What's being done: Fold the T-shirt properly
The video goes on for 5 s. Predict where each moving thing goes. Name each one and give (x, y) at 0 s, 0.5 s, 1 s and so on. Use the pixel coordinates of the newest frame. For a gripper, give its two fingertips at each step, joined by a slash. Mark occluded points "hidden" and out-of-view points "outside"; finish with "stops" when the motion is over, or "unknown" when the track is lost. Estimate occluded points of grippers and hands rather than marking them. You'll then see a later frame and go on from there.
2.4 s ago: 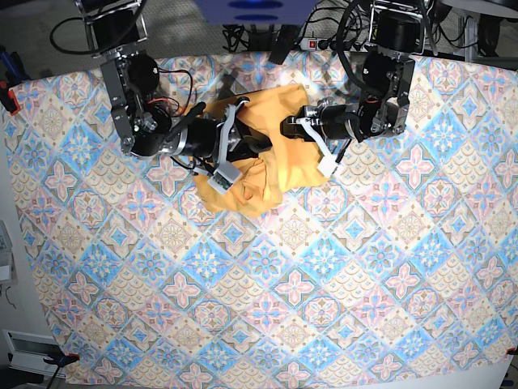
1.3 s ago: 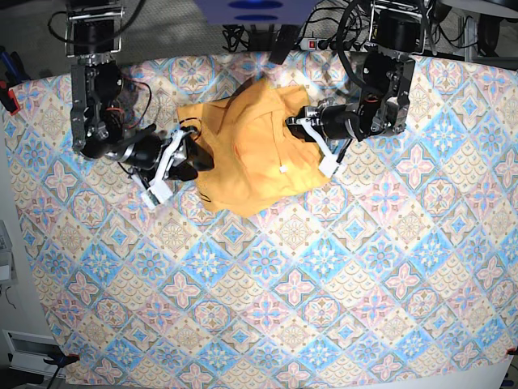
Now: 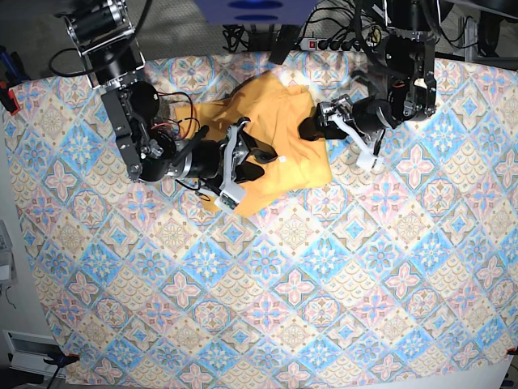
yellow T-shirt: (258, 145) (258, 145) (258, 145) (258, 145) (262, 149) (275, 162) (284, 169) (288, 170) (292, 172) (295, 169) (296, 169)
robot's left gripper: (327, 125)/(302, 123) (306, 110)/(281, 103) (305, 107)/(279, 101) (305, 107)/(279, 101) (305, 107)/(280, 101) (304, 106)/(280, 101) (305, 108)/(280, 102) (305, 108)/(280, 102) (309, 105)/(283, 96) (319, 120)/(291, 110) (322, 118)/(295, 108)
robot's right gripper: (266, 146)/(255, 160) (256, 176)/(246, 193) (269, 172)/(263, 198) (277, 159)/(275, 185) (272, 176)/(272, 181) (297, 198)/(296, 203) (332, 187)/(331, 192) (328, 157)/(321, 179) (304, 194)/(290, 219) (261, 179)/(260, 180) (216, 163)/(215, 164)

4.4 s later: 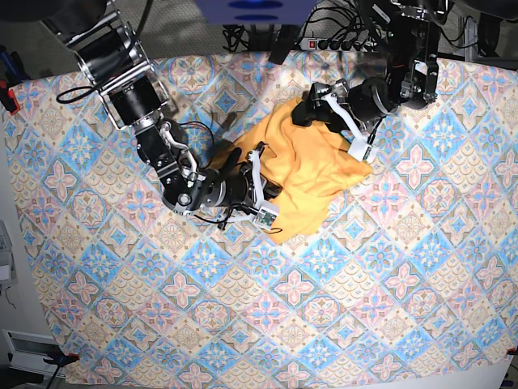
yellow T-shirt: (295, 169) (296, 169) (296, 169) (295, 167) (291, 167) (275, 170) (258, 173) (253, 175) (254, 177) (255, 180) (258, 183)
robot's left gripper: (321, 117)/(294, 108) (320, 119)/(293, 109) (332, 119)/(305, 109) (344, 109)/(317, 103) (338, 117)/(311, 111) (348, 148)/(320, 143) (342, 147)/(313, 138) (289, 120)/(262, 104) (301, 129)/(273, 113) (318, 155)/(290, 139) (321, 179)/(292, 163)
robot's right gripper: (268, 186)/(268, 187) (224, 164)/(223, 166) (236, 188)/(235, 190) (274, 217)/(273, 219) (295, 187)/(294, 189) (251, 201)/(251, 203) (221, 233)/(220, 234) (203, 220)/(202, 222) (185, 209)/(184, 210) (183, 173)/(182, 175) (193, 143)/(192, 144)

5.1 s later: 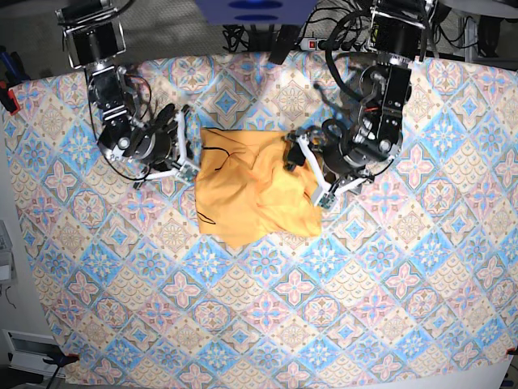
yellow T-shirt: (258, 184) (258, 184) (258, 184) (252, 181) (248, 184) (248, 183) (250, 182) stops
robot's left gripper: (320, 174)/(290, 156) (311, 136)/(279, 118) (307, 132)/(276, 116) (310, 164)/(281, 151) (315, 200)/(286, 187) (319, 211)/(288, 194) (337, 157)/(307, 145) (320, 191)/(291, 181) (312, 200)/(283, 186) (306, 184)/(274, 168) (282, 174)/(253, 158)
robot's right gripper: (181, 153)/(180, 155) (193, 216)/(192, 218) (218, 221)/(217, 223) (194, 202)/(193, 203) (182, 173)/(181, 175) (177, 164)/(176, 166) (171, 180)/(170, 182) (187, 147)/(186, 149) (176, 162)/(175, 163) (216, 187)/(215, 189) (228, 177)/(227, 179)

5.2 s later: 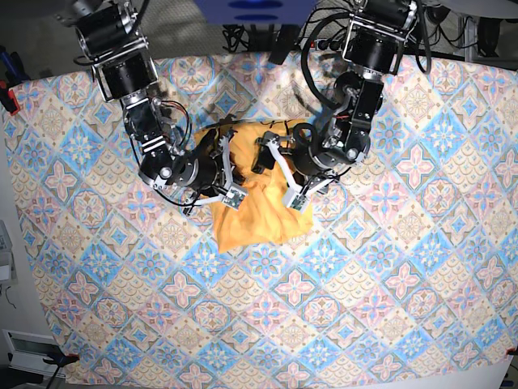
yellow T-shirt: (254, 183) (245, 186) (243, 187) (242, 188) (235, 193) (220, 205) (205, 214) (191, 221) (179, 228) stops
robot's left gripper: (288, 174)/(259, 159) (312, 176)/(282, 162) (318, 175)/(288, 159) (351, 135)/(320, 124) (348, 130)/(334, 124) (356, 114)/(349, 112) (351, 106)/(350, 105) (351, 99)/(350, 99) (351, 93)/(350, 93) (350, 81)/(349, 80) (349, 58)/(349, 58)
robot's right gripper: (230, 177)/(229, 178) (196, 192)/(195, 194) (182, 202)/(181, 204) (255, 169)/(254, 171) (272, 149)/(271, 151) (256, 171)/(255, 173) (210, 203)/(209, 205) (191, 218)/(189, 219) (175, 224)/(174, 225) (116, 176)/(114, 177) (95, 95)/(93, 96)

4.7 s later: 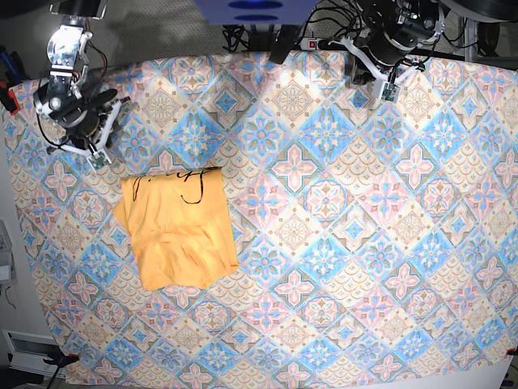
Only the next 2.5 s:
robot's left gripper: (350, 71)/(349, 71) (349, 46)/(348, 45) (349, 12)/(348, 11) outside outside (342, 12)/(341, 12)
robot's right gripper: (103, 141)/(101, 142) (97, 67)/(95, 67) outside outside outside (214, 8)/(212, 8)

